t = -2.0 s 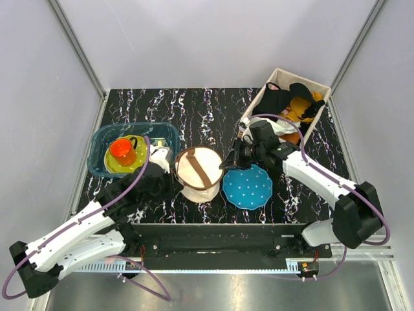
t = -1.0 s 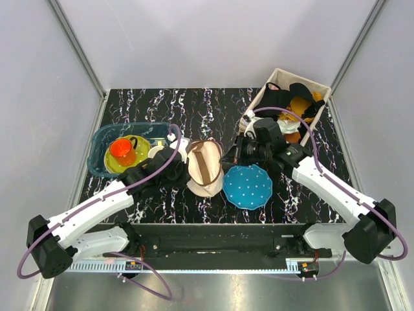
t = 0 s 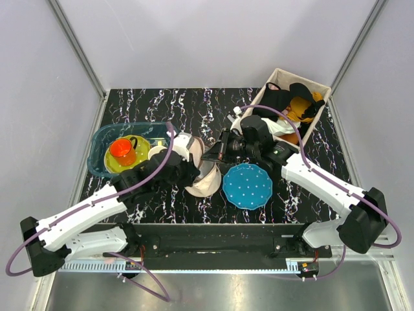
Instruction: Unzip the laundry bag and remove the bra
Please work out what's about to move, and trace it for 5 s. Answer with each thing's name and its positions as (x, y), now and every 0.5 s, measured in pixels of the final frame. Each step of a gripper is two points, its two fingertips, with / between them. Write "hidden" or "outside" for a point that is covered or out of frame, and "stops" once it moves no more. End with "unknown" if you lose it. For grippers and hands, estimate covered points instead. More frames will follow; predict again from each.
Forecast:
cream laundry bag with brown trim: (202, 168) (201, 170) (197, 174) (197, 176) (208, 176) (210, 172) (194, 162) (200, 168) stops
white bra: hidden hidden hidden hidden hidden (202, 157) (196, 148) (194, 156) (195, 157) (195, 155) (196, 149)
pink bra: hidden hidden hidden (195, 174) (200, 177) (201, 175) (193, 166) (196, 174) stops
robot's left gripper: (198, 171)/(199, 171) (179, 174)/(179, 174) (173, 178)/(173, 178) (179, 177)/(179, 177) (181, 167)/(181, 167) (185, 165)/(185, 165) (183, 157)/(183, 157) (184, 166)/(184, 166) stops
robot's right gripper: (202, 157)/(202, 157) (201, 156)/(206, 157) (185, 172)/(198, 171) (200, 175)/(200, 175) (213, 155)/(213, 155) (200, 165)/(200, 165) (191, 163)/(197, 163) (192, 168)/(204, 167) (193, 168)/(203, 167) (199, 165)/(199, 165) (200, 154)/(200, 154)

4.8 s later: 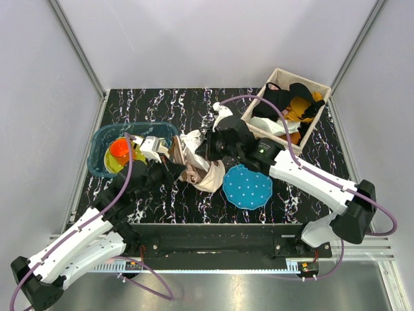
white bra: (195, 150) (197, 146) (212, 153) (246, 141) (281, 129) (284, 129) (285, 127) stops
pink bra: (196, 172) (197, 170) (197, 166) (198, 165) (199, 165) (199, 165) (200, 167) (202, 169) (202, 168) (201, 163) (211, 129)
robot's right gripper: (197, 151)/(197, 151) (204, 143)/(204, 143) (209, 138)/(209, 138) (256, 91)/(256, 91) (281, 104)/(281, 104) (274, 102)/(291, 107) (215, 136)/(229, 136) (191, 166)/(205, 164) (195, 169)/(211, 166) (206, 162)/(206, 162) (215, 110)/(215, 110)

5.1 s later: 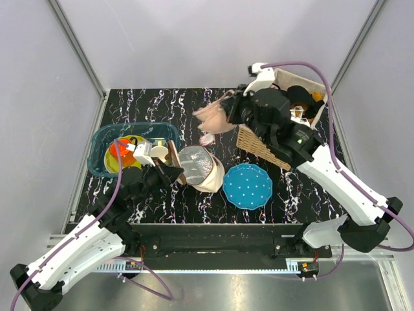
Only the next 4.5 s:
pink bra: (214, 118) (278, 108) (284, 116) (279, 122) (274, 128) (274, 127) (275, 127) (272, 125) stops
robot's left gripper: (182, 169)/(182, 169) (182, 168)/(182, 168) (180, 170)/(180, 170) (184, 170)/(184, 170) (183, 170)/(183, 170) (183, 171)/(183, 171) (183, 170)/(183, 170) (182, 166)/(182, 166) (168, 164)/(186, 162) (145, 162)/(167, 159)
robot's right gripper: (223, 101)/(223, 101) (291, 89)/(291, 89) (283, 103)/(300, 112) (302, 95)/(302, 95) (277, 137)/(277, 137) (287, 111)/(290, 113) (254, 120)/(267, 124) (252, 156)/(267, 160) (258, 163)/(277, 167) (262, 160)/(284, 163)

